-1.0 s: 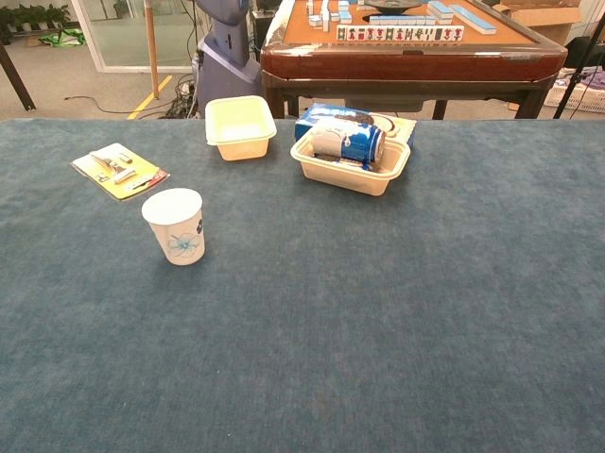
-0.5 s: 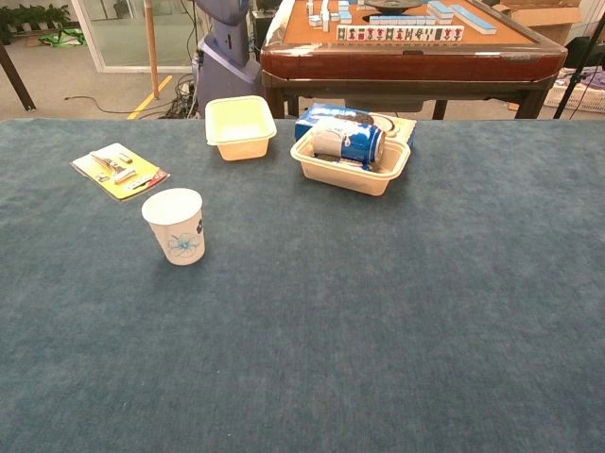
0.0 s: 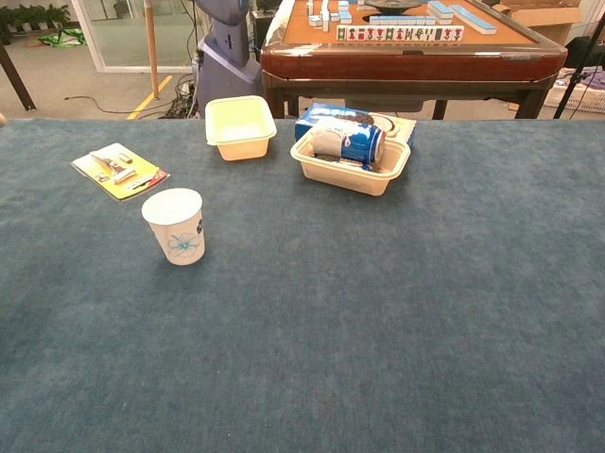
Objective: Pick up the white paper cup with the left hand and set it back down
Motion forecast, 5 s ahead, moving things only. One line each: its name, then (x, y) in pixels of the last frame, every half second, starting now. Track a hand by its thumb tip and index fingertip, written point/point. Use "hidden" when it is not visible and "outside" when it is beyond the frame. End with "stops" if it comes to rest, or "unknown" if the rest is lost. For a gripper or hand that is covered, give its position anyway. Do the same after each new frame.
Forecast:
white paper cup with blue flower: (177, 226) (177, 226) (177, 226) (177, 226) (178, 225) (198, 219) (227, 223) (217, 226) (197, 230) stops
left robot hand: outside (79, 220)/(140, 140) (150, 227)/(194, 167) (163, 231)/(201, 186) (164, 230)/(197, 192) (183, 219)/(206, 186) (210, 221)/(222, 189) (192, 233)/(206, 190) (173, 233)/(207, 181) (189, 233)/(226, 188) (205, 246)/(232, 206)

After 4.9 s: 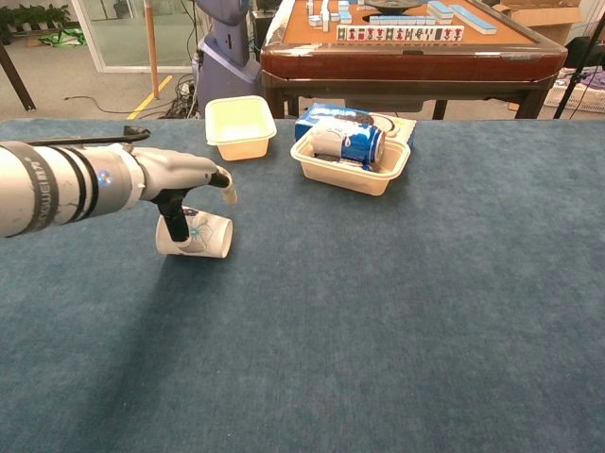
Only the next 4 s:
white paper cup with blue flower: (193, 231) (193, 231) (189, 235) (201, 225) (227, 213) (209, 226) (187, 229) stops
left robot hand: (204, 246)/(234, 204) (206, 246)/(224, 212) (198, 253)/(216, 222) (216, 233)/(223, 203) (238, 214)/(243, 178) (210, 234)/(224, 191) (172, 226)/(199, 176) (118, 179)/(147, 115) outside

